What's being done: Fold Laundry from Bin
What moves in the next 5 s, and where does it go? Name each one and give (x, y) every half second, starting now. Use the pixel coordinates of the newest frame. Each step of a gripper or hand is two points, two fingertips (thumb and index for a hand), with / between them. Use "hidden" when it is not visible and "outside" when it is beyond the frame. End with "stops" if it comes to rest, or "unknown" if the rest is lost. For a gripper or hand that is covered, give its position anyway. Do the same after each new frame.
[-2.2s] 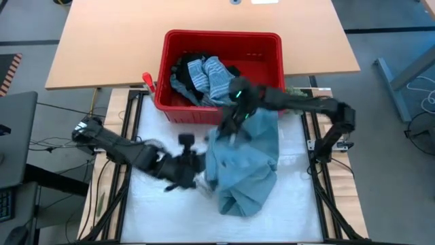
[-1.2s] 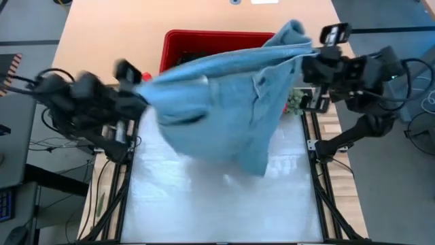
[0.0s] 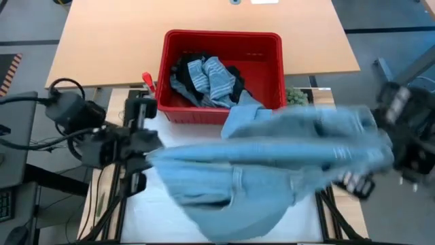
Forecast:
light blue jeans: (265, 167) (255, 162) (247, 170) (243, 173) (239, 175) (235, 177) (241, 173) (257, 165) (251, 189) (236, 171) (248, 176)
robot's left gripper: (171, 165)/(171, 166) (202, 151)/(202, 152) (199, 165)/(199, 165) (179, 189)/(179, 189) (168, 197)/(168, 197) (168, 197)/(168, 197) (191, 189)/(191, 189) (151, 186)/(151, 186) (149, 197)/(148, 197) (192, 171)/(191, 171) (192, 176)/(191, 186)
robot's right gripper: (391, 159)/(393, 155) (291, 100)/(292, 97) (251, 147)/(250, 145) (238, 169)/(236, 162) (242, 172)/(236, 158) (240, 181)/(235, 171) (238, 150)/(237, 149) (360, 180)/(358, 178) (349, 182)/(349, 179) (284, 168)/(283, 166) (301, 186)/(300, 185)

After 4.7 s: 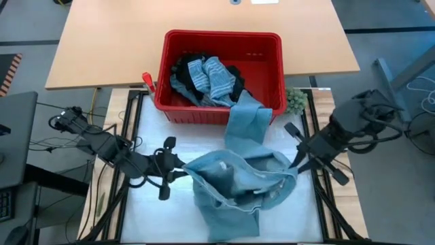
light blue jeans: (241, 174) (253, 178) (250, 177) (250, 177) (251, 177) (252, 181) (257, 194) (261, 197) (255, 191) (249, 185) (254, 182)
human hand: outside outside outside outside outside outside outside outside outside (372, 7)/(364, 10) (359, 28)/(351, 31)
robot's left gripper: (194, 171)/(194, 173) (187, 171)/(186, 184) (216, 124)/(217, 134) (227, 131)/(232, 138) (236, 122)/(242, 127) (252, 138)/(252, 138) (241, 171)/(241, 171) (250, 149)/(250, 152) (214, 127)/(214, 135) (198, 136)/(199, 146) (226, 164)/(228, 173)
robot's right gripper: (291, 179)/(290, 177) (305, 190)/(304, 189) (305, 191)/(304, 190) (303, 194)/(302, 192) (303, 194)/(302, 192) (303, 194)/(302, 192) (308, 204)/(307, 202) (320, 217)/(318, 216) (305, 196)/(303, 195) (290, 177)/(288, 175) (310, 161)/(309, 159)

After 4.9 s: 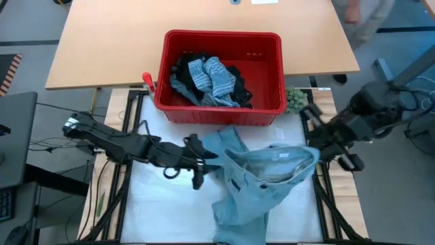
light blue jeans: (254, 181) (256, 184) (256, 184) (256, 184) (256, 184) (256, 183) (246, 174) (233, 164) (218, 133) (216, 136) (219, 148)
human hand: (357, 21)/(349, 24) (367, 56)/(360, 58) (431, 138)/(423, 141) outside outside outside outside outside outside outside outside
robot's left gripper: (219, 157)/(221, 167) (235, 189)/(236, 198) (229, 182)/(233, 190) (234, 168)/(238, 175) (237, 164)/(239, 172) (246, 165)/(246, 166) (222, 156)/(222, 156) (199, 170)/(198, 170) (170, 97)/(170, 97) (165, 110)/(165, 110) (177, 147)/(177, 147)
robot's right gripper: (308, 164)/(307, 162) (310, 164)/(308, 162) (309, 165)/(308, 163) (309, 165)/(307, 163) (308, 165)/(307, 163) (306, 162)/(305, 161) (293, 131)/(292, 129) (265, 106)/(265, 105) (266, 50)/(266, 49) (264, 52)/(265, 51) (259, 92)/(259, 91)

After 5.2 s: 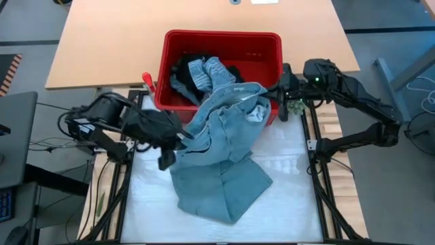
light blue jeans: (221, 152) (223, 154) (223, 158) (223, 161) (222, 162) (222, 163) (222, 160) (222, 164) (222, 166) stops
robot's left gripper: (186, 147)/(186, 147) (190, 147)/(190, 147) (200, 157)/(200, 157) (203, 156)/(203, 156) (215, 141)/(215, 141) (223, 130)/(223, 130) (206, 122)/(206, 122) (219, 129)/(219, 129) (234, 133)/(234, 133) (234, 124)/(234, 124) (236, 123)/(236, 123)
robot's right gripper: (258, 94)/(259, 93) (252, 97)/(252, 96) (242, 104)/(242, 103) (242, 106)/(242, 105) (242, 112)/(242, 111) (236, 113)/(237, 112) (245, 108)/(245, 107) (232, 117)/(233, 116) (237, 116)/(237, 115) (238, 126)/(239, 124) (238, 138)/(240, 130)

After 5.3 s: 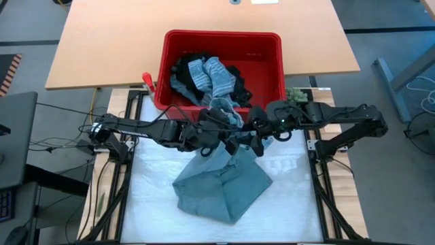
light blue jeans: (223, 168) (223, 169) (224, 169) (223, 169) (222, 167) (236, 162) (243, 166) (243, 167) (242, 164) (241, 162) (240, 159)
robot's left gripper: (238, 124)/(238, 124) (237, 132)/(237, 132) (241, 134)/(241, 134) (242, 125)/(246, 130) (238, 129)/(242, 137) (207, 110)/(211, 120) (226, 133)/(226, 144) (206, 126)/(204, 137) (213, 130)/(209, 152) (218, 127)/(219, 146) (230, 124)/(231, 140)
robot's right gripper: (234, 141)/(236, 131) (234, 140)/(237, 129) (235, 142)/(238, 130) (233, 143)/(236, 132) (240, 132)/(240, 129) (273, 136)/(272, 132) (275, 139)/(272, 135) (276, 137)/(274, 133) (272, 131)/(270, 127) (268, 126)/(267, 122) (261, 123)/(259, 119)

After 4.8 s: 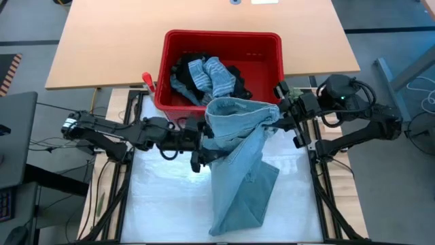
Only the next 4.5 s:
light blue jeans: (241, 161) (239, 156) (237, 145) (214, 127) (187, 108) (175, 104) (186, 121) (198, 139) (202, 148) (199, 135)
robot's left gripper: (230, 134)/(229, 151) (230, 122)/(230, 134) (221, 109)/(221, 109) (181, 56)/(181, 57) (158, 37)/(158, 38) (152, 59)/(151, 60) (167, 88)/(166, 89) (186, 108)/(185, 108) (180, 118)/(180, 119) (180, 106)/(180, 107)
robot's right gripper: (263, 123)/(262, 119) (263, 121)/(262, 117) (277, 125)/(269, 112) (322, 106)/(308, 80) (252, 127)/(247, 109) (229, 122)/(226, 105) (215, 111)/(211, 93) (203, 118)/(196, 100) (207, 113)/(202, 93) (205, 127)/(200, 105)

